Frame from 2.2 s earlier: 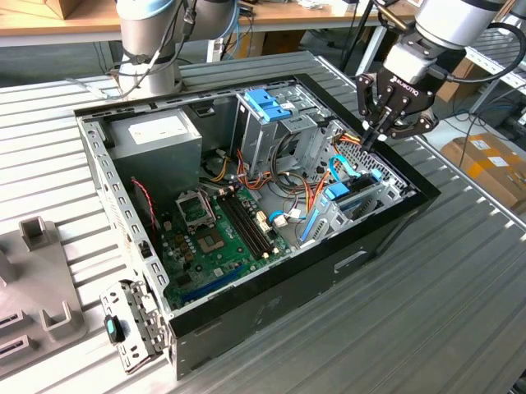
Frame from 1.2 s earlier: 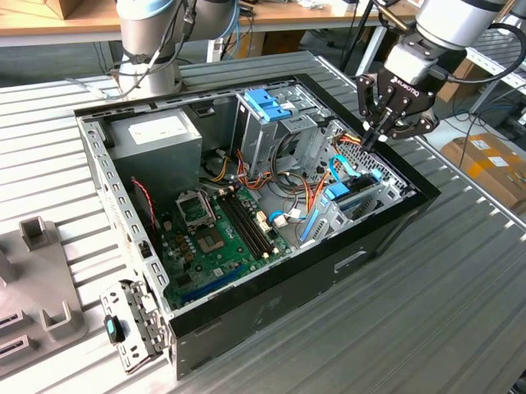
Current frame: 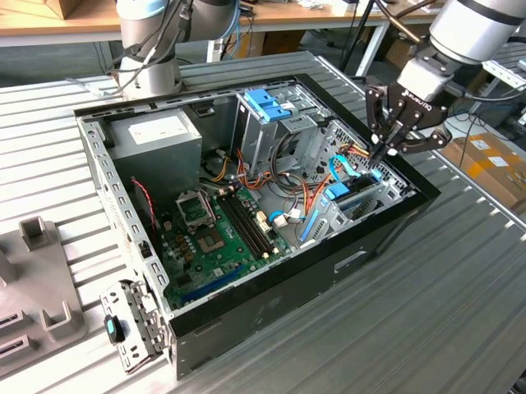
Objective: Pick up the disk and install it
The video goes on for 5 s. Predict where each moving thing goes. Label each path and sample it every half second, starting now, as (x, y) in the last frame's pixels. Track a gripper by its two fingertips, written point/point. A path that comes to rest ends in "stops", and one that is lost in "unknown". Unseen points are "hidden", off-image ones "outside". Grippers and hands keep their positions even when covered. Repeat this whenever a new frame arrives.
black SATA power connector: (372, 160) (370, 162) (369, 163) (367, 166) (364, 168) (362, 170) stops
gripper: (376, 156)/(379, 159) (375, 158)/(378, 161) (374, 159)/(377, 162) (371, 160)/(374, 163) (369, 163)/(372, 166) (368, 166)/(370, 169) (367, 166)/(370, 169) (366, 168)/(369, 171) stops

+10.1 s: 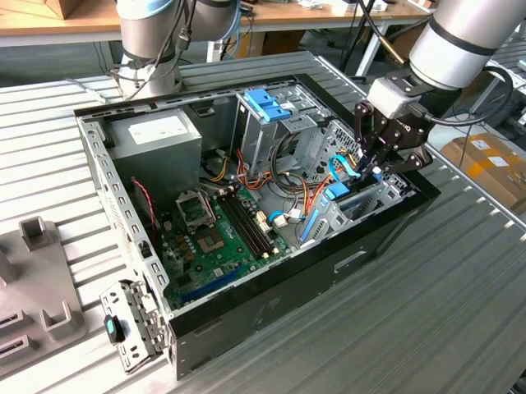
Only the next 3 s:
gripper: (363, 169)/(369, 175) (365, 165)/(371, 171) (366, 163)/(373, 169) stops

